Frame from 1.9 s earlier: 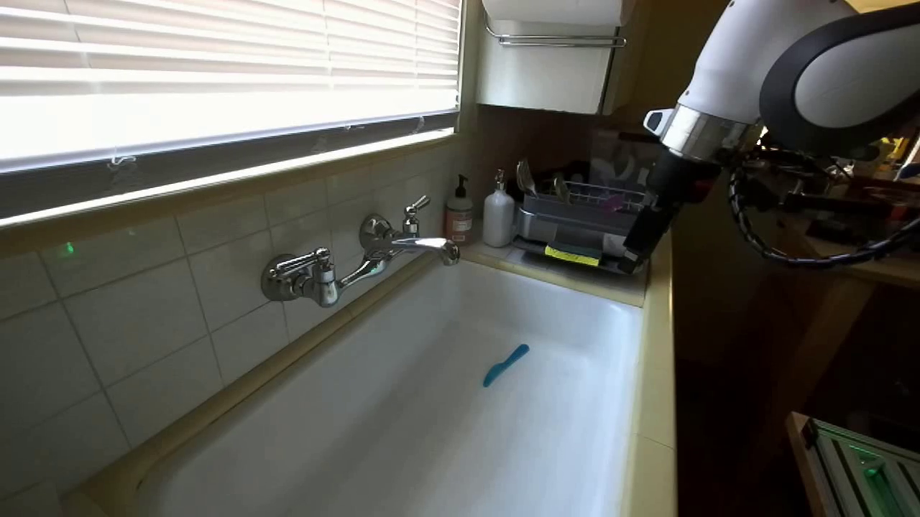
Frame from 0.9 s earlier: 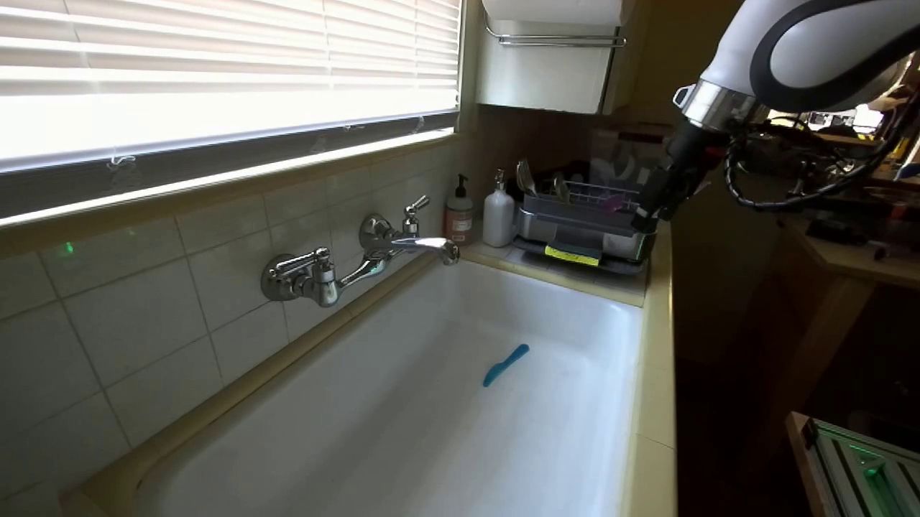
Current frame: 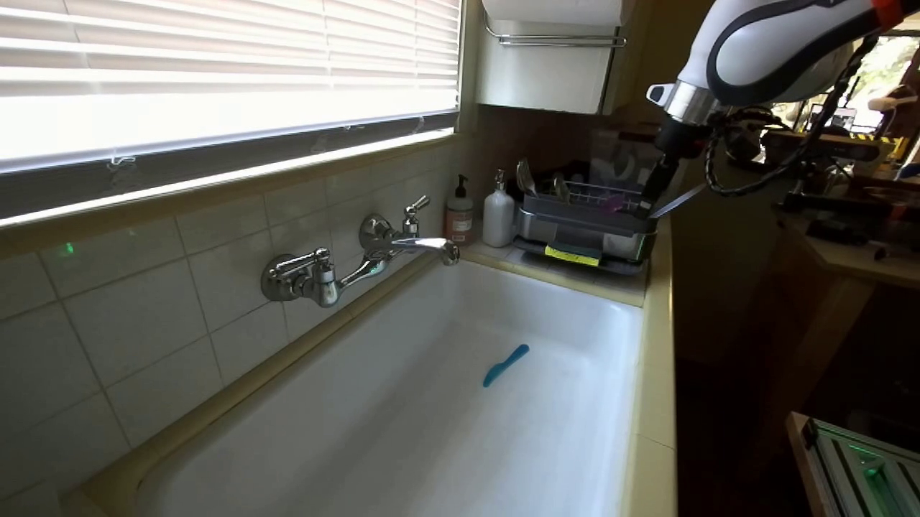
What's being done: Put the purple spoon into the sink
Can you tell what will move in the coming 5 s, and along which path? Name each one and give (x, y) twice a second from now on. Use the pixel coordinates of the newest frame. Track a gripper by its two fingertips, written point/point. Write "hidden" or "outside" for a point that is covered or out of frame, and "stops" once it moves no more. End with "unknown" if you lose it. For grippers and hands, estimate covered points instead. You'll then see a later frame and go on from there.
purple spoon: (607, 207) (607, 207) (607, 207) (607, 207) (607, 207) (606, 207) (605, 201) (603, 186) (601, 172) (587, 190) (570, 231)
gripper: (649, 201)/(640, 218) (648, 200)/(639, 217) (649, 188)/(636, 204) (634, 188)/(621, 202) (619, 196)/(611, 204) (612, 199)/(611, 200) (616, 193)/(615, 194) (620, 171)/(620, 172) (622, 148)/(621, 149) (611, 160)/(610, 162) (586, 201)/(586, 202)

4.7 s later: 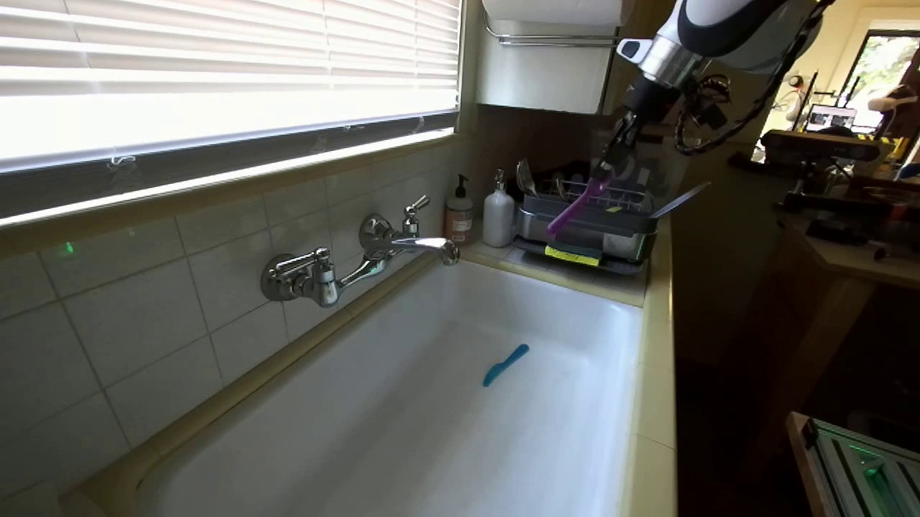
purple spoon: (578, 204) (562, 254) (543, 290) (529, 303) (518, 306) (510, 303) (519, 311) (524, 314) stops
gripper: (598, 177)/(598, 178) (577, 225)/(578, 226) (555, 261)/(555, 263) (537, 280)/(537, 282) (529, 283)/(528, 284) (520, 281)/(519, 283) (516, 267)/(511, 282) (514, 258)/(506, 280) (510, 251)/(503, 273) (523, 233)/(515, 256) (553, 223)/(544, 243)

